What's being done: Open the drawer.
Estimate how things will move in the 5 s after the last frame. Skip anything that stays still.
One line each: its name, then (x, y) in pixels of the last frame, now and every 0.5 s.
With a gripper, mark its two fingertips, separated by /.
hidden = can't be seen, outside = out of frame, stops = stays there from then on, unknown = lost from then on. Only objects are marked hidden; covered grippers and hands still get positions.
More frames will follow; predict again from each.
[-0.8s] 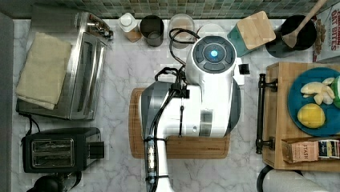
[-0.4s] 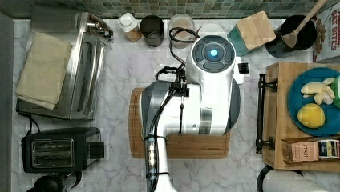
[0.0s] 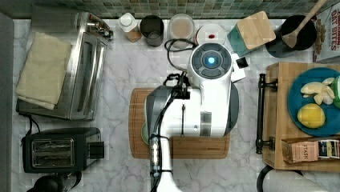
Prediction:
wooden drawer with black handle: (302, 115) (302, 115) (302, 115) (302, 115) (302, 115) (302, 115) (302, 115) (302, 115) (302, 115) (288, 114) (265, 113)
gripper: (217, 94)/(192, 83) (237, 98)/(211, 95) (274, 102)/(248, 100) (288, 107)/(262, 104) (275, 109)/(250, 107) (271, 105)/(247, 103) (270, 104)/(246, 101) (264, 115)/(242, 111) (263, 117)/(241, 114) (258, 117)/(236, 112) (229, 115)/(208, 113)

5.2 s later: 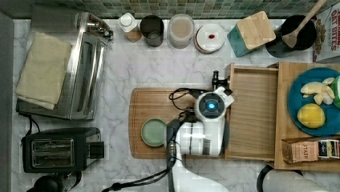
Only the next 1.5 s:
wooden drawer with black handle: (256, 113) (246, 112) stops
gripper: (216, 113)/(195, 111) (206, 113)/(184, 111) stops

